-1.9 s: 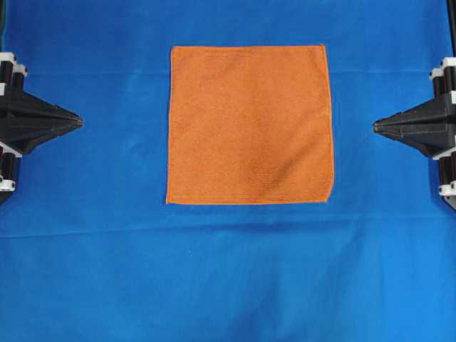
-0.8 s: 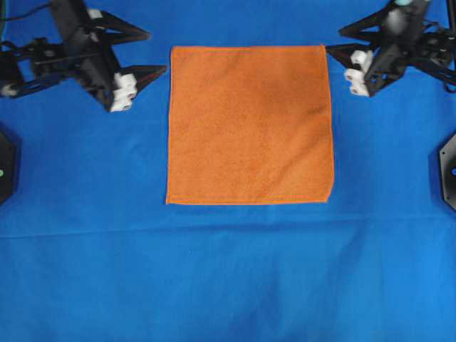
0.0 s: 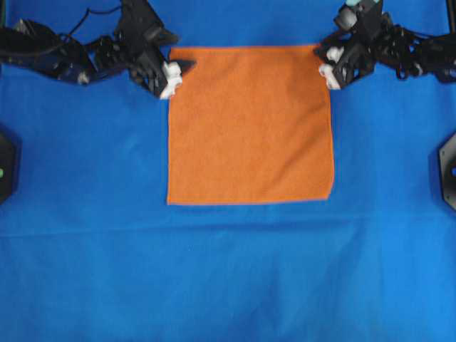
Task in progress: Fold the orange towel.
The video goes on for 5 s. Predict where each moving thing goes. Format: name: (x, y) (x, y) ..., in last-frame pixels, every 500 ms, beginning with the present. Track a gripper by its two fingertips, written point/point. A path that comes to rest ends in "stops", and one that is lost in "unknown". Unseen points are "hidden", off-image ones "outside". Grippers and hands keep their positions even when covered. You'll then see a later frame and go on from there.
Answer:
orange towel: (250, 125) (252, 123) (254, 111) (253, 124) (253, 141) (252, 152) stops
robot's left gripper: (181, 36)/(198, 62) (186, 49)/(188, 51) (192, 24)/(194, 27) (188, 45)/(190, 47) (184, 130)/(185, 133) (186, 174)/(186, 177) (185, 173)/(185, 180) (182, 138)/(183, 173) (173, 97)/(181, 130) (177, 95)/(185, 125) (183, 111)/(185, 121)
robot's right gripper: (312, 54)/(332, 33) (324, 51)/(332, 43) (327, 36)/(335, 28) (323, 51)/(331, 42) (322, 130)/(327, 119) (326, 178)/(329, 166) (326, 180)/(329, 168) (319, 185)/(327, 149) (324, 123)/(341, 91) (319, 127)/(336, 97) (324, 118)/(330, 106)

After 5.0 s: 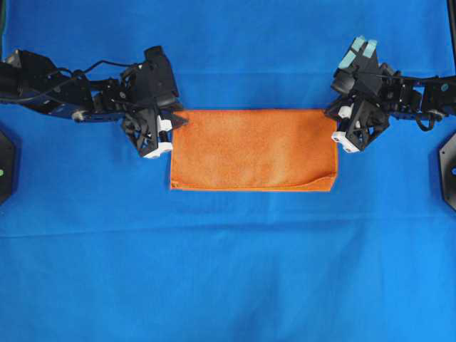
orange towel: (254, 150) (255, 142) (258, 121) (266, 113) (274, 111) (268, 98) (294, 101) (302, 110) (275, 126) (265, 129) (257, 132)
robot's left gripper: (183, 110)/(185, 121) (186, 116)/(187, 120) (181, 99)/(182, 102) (183, 101)/(184, 105) (224, 144)/(224, 148) (264, 172)/(263, 176) (309, 175)/(308, 180) (317, 187)/(316, 192) (258, 199)/(258, 203) (250, 198)/(250, 202) (252, 175)/(248, 220)
robot's right gripper: (324, 118)/(330, 106) (324, 117)/(329, 106) (336, 92)/(342, 81) (343, 85)/(349, 73) (320, 43)/(328, 31) (270, 4)/outside (286, 5)/outside (292, 21)/(299, 9) (246, 40)/(251, 28) (239, 43)/(244, 30) (237, 51)/(251, 14)

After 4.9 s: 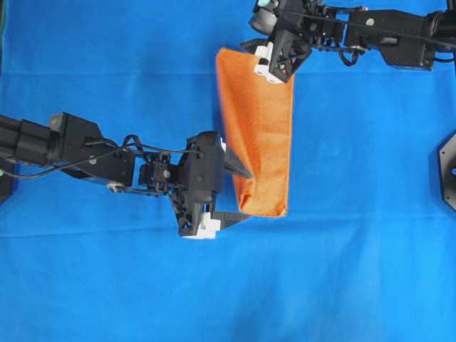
orange towel: (259, 132) (249, 133) (249, 133) (249, 133) (249, 133) (249, 133) (249, 133) (251, 133) (253, 125) (254, 130) (253, 147)
robot's left gripper: (253, 176)/(249, 220) (224, 158)/(220, 203) (162, 108)/(163, 155) (138, 97)/(141, 144) (161, 79)/(168, 123) (207, 41)/(222, 77) (222, 44)/(235, 70) (229, 58)/(230, 61) (230, 48)/(232, 51) (233, 52)/(235, 55) (230, 106)/(230, 110)
robot's right gripper: (237, 51)/(252, 14) (249, 47)/(264, 7) (305, 90)/(317, 48) (335, 120)/(343, 78) (321, 85)/(336, 47) (287, 61)/(304, 30) (283, 73)/(299, 45) (283, 64)/(289, 54) (285, 57)/(292, 46) (287, 56)/(293, 44) (293, 109)/(297, 96)

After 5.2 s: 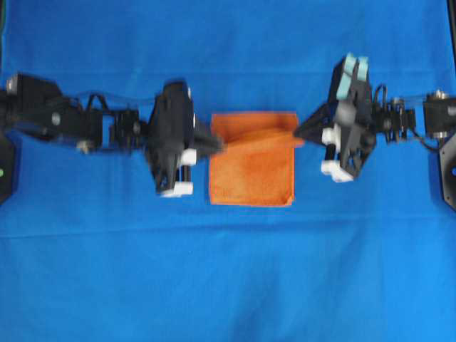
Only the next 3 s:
robot's left gripper: (225, 146)/(225, 149) (219, 180)/(219, 183) (220, 180)/(219, 195) (214, 168)/(211, 199) (158, 148)/(154, 183) (92, 134)/(87, 171) (76, 129)/(73, 164)
robot's right gripper: (296, 138)/(299, 125) (292, 175)/(295, 162) (286, 188)/(290, 165) (286, 196)/(292, 159) (336, 173)/(339, 130) (383, 161)/(385, 117) (384, 152)/(388, 111)

